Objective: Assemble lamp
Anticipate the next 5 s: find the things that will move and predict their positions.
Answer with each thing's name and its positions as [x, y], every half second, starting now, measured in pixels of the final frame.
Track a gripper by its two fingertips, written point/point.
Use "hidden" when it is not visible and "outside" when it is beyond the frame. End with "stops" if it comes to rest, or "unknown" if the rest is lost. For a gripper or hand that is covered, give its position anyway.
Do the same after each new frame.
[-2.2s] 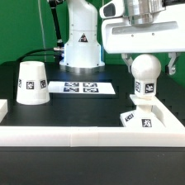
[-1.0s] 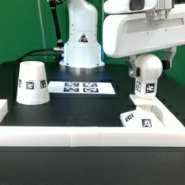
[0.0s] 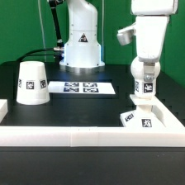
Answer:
white lamp bulb: [145, 75] [145, 75] [146, 76] [146, 77] [146, 77] [146, 77] [147, 77] [148, 78] [148, 78] stops
gripper: [150, 80]/[150, 72] [148, 80]/[144, 73] [146, 80]/[144, 74] [139, 79]/[150, 75] [135, 79]/[155, 75] [133, 77]/[160, 77] [133, 76]/[161, 79] [135, 76]/[161, 79] [143, 75]/[159, 81] [149, 75]/[159, 81] [144, 75]/[167, 80]

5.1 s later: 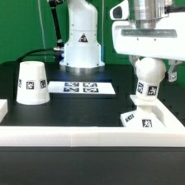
white lamp bulb: [150, 78] [149, 78] [149, 78] [149, 78] [148, 78] [148, 78] [147, 78] [146, 79] stops
gripper: [143, 75]/[168, 80] [136, 76]/[170, 77] [135, 77]/[168, 73] [140, 78]/[165, 72] [152, 79]/[159, 72] [152, 79]/[149, 72] [149, 81]/[144, 73] [143, 80]/[144, 74] [135, 80]/[149, 75] [132, 79]/[154, 76] [130, 77]/[157, 77]

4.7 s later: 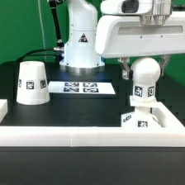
white lamp bulb: [145, 79] [145, 79] [146, 79] [147, 78] [149, 78] [151, 78] [152, 78] [147, 78] [141, 78] stops
white lamp base: [142, 118] [143, 118] [144, 118] [145, 118] [145, 117] [145, 117] [145, 116] [141, 116] [137, 117] stops
gripper: [131, 78]/[155, 76] [131, 77]/[159, 77] [132, 76]/[161, 77] [137, 74]/[160, 78] [145, 73]/[162, 79] [152, 73]/[158, 80] [158, 72]/[157, 80] [163, 71]/[159, 80] [166, 66]/[170, 77] [167, 66]/[173, 77] [148, 59]/[168, 67]

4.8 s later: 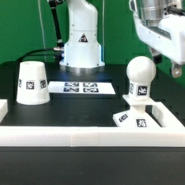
gripper: [158, 63]/[174, 73] [144, 59]/[165, 67] [138, 59]/[164, 64] [126, 56]/[153, 60] [106, 59]/[136, 59] [87, 60]/[116, 59] [63, 60]/[92, 57] [50, 61]/[79, 58] [41, 57]/[68, 55] [34, 60]/[62, 58] [32, 68]/[59, 66]

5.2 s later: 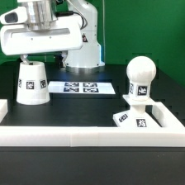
white lamp base: [137, 117] [137, 117] [137, 117] [137, 117] [137, 117] [137, 117] [137, 117] [134, 117] [134, 117] [132, 118] [129, 118]
white lamp shade: [33, 83] [33, 83] [47, 84] [83, 66] [97, 48] [107, 35] [138, 28] [136, 51] [135, 54] [134, 66] [133, 79]
gripper: [32, 70]/[59, 68] [40, 71]/[52, 70] [57, 72]/[59, 72] [94, 53]/[95, 53] [113, 29]/[115, 29] [118, 22]/[120, 22] [153, 12]/[156, 12] [152, 34]/[155, 33] [151, 38]/[153, 37] [152, 58]/[154, 58] [154, 59]/[156, 59]

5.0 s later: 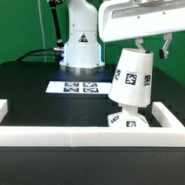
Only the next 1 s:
white lamp base: [129, 118] [127, 118] [124, 118]
white lamp shade: [133, 79] [130, 81] [127, 83]
gripper: [154, 59]/[156, 59] [144, 57]/[179, 53] [163, 53]/outside

